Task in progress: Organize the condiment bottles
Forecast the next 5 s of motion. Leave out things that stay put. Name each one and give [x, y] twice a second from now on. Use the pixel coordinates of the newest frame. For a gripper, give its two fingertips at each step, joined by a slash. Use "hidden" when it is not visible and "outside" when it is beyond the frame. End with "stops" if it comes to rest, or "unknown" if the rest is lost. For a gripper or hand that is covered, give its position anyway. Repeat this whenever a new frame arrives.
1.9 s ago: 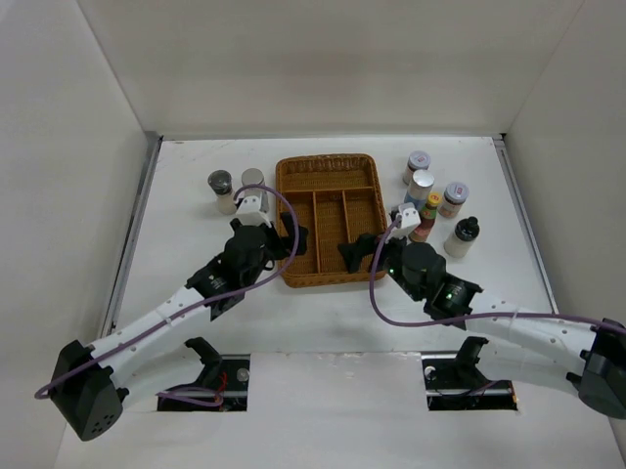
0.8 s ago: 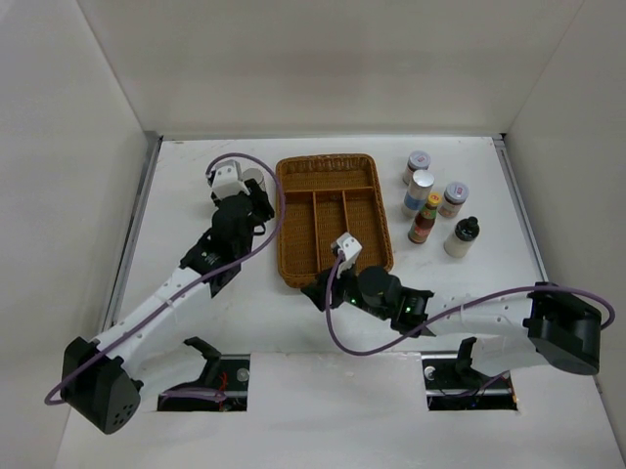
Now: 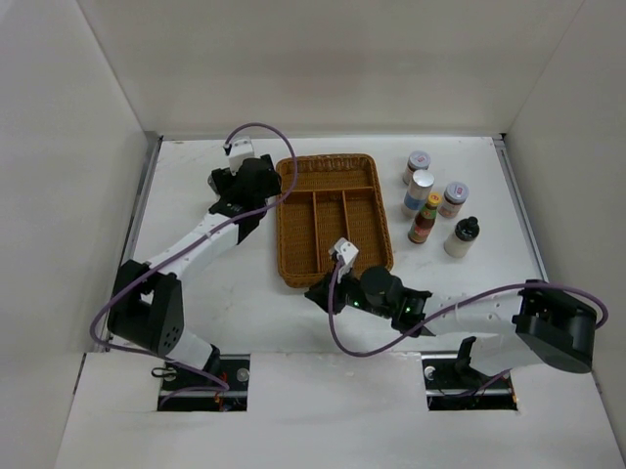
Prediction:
robot's left gripper: [234, 188]/[265, 180] [236, 186]/[266, 179] [241, 180]/[261, 176] [252, 155]/[273, 150] [285, 151]/[304, 147] [281, 157]/[312, 152] [237, 165]/[271, 154] [210, 194]/[241, 180] [207, 186]/[232, 173] [214, 187]/[233, 177] [261, 176]/[284, 171]
robot's right gripper: [304, 293]/[308, 289] [296, 309]/[310, 291] [296, 309]/[310, 291] [315, 279]/[330, 267] [324, 267]/[339, 258] [324, 266]/[340, 257] [325, 265]/[341, 256] [323, 267]/[342, 257] [320, 271]/[339, 260] [320, 271]/[339, 261] [327, 262]/[345, 254]

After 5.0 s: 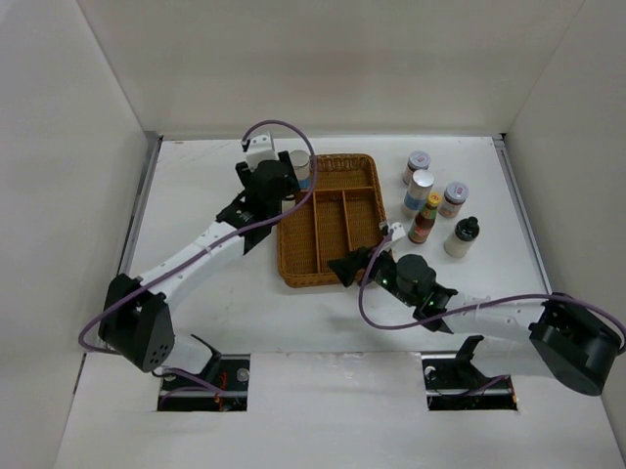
yellow-capped red sauce bottle: [424, 218] [424, 218] [424, 218] [424, 218] [424, 218] [424, 218] [424, 218] [408, 217] [350, 210] [302, 220] [294, 234]
robot's left gripper: [263, 178]/[286, 172] [286, 193]/[308, 190] [281, 191]/[315, 187] [341, 175]/[363, 177] [400, 195]/[427, 206] [418, 189]/[445, 204] [431, 195]/[442, 201] [418, 203]/[429, 209] [331, 170]/[344, 172] [288, 202]/[300, 203] [280, 210]/[301, 211]
robot's right gripper: [328, 261]/[345, 254] [339, 254]/[344, 252] [358, 244]/[374, 235] [428, 194]/[435, 196] [494, 184]/[510, 198] [509, 186]/[523, 198] [507, 186]/[521, 197] [508, 192]/[521, 200] [472, 189]/[488, 196] [432, 188]/[450, 193] [413, 185]/[442, 194]

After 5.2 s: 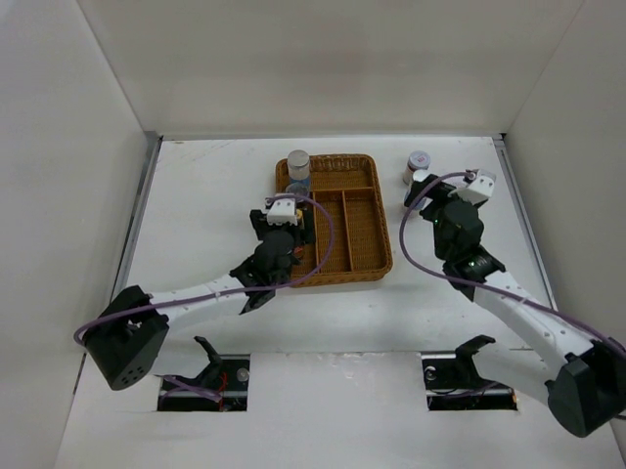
silver-lidded blue-label shaker: [418, 192] [418, 192] [418, 193] [405, 186] [347, 152] [330, 169] stops
small white-lidded jar: [417, 168] [417, 168] [417, 168] hidden [417, 168] [417, 168] hidden [416, 169] [414, 166] [398, 157] [363, 166]
robot's left gripper: [274, 212]/[307, 213] [261, 207]/[300, 204] [209, 229]/[240, 209] [214, 249]/[238, 228] [217, 243]/[240, 222] [220, 244]/[243, 223] [222, 243]/[244, 223] [225, 242]/[248, 222] [226, 242]/[249, 223] stops
robot's right gripper: [416, 181]/[447, 193] [417, 171]/[448, 184] [407, 172]/[436, 183] [408, 175]/[430, 180] [340, 137]/[362, 138] [318, 159]/[345, 159] [398, 126]/[429, 136] [405, 164]/[433, 171] [411, 159]/[431, 166] [395, 141]/[418, 145] [353, 165]/[374, 167]

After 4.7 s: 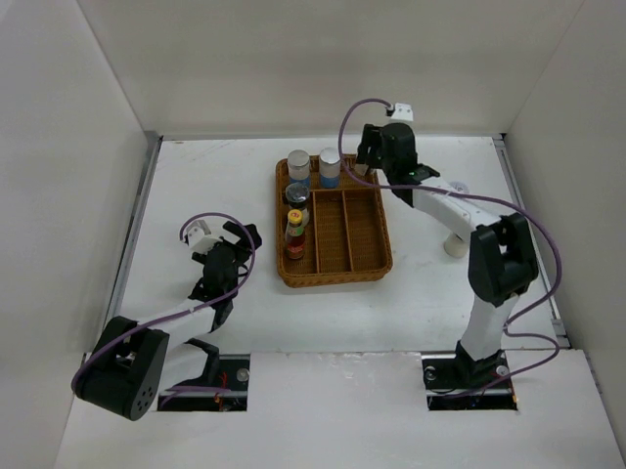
small white-lidded jar: [366, 160] [360, 171] stops
black-capped white bottle: [462, 237] [462, 237] [462, 237] hidden hidden hidden hidden [328, 200] [330, 207] stops
robot's right gripper: [362, 147]/[384, 149] [354, 170]/[375, 172] [378, 150]/[407, 156] [456, 200]/[486, 219] [454, 224]/[481, 241] [453, 222]/[474, 235] [377, 189]/[402, 193] [318, 194]/[341, 193] [318, 200]/[345, 199] [404, 158]/[433, 169] [445, 186]/[472, 201]

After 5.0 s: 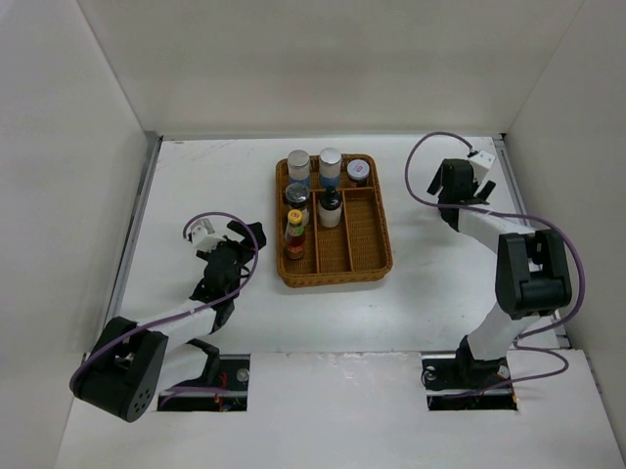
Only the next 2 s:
small white-lidded jar: hidden hidden [372, 189] [365, 198] [362, 202]
robot's right gripper: [445, 186]/[472, 201] [443, 191]/[464, 200] [363, 179]/[386, 182] [354, 195]/[376, 196] [372, 165]/[405, 172]

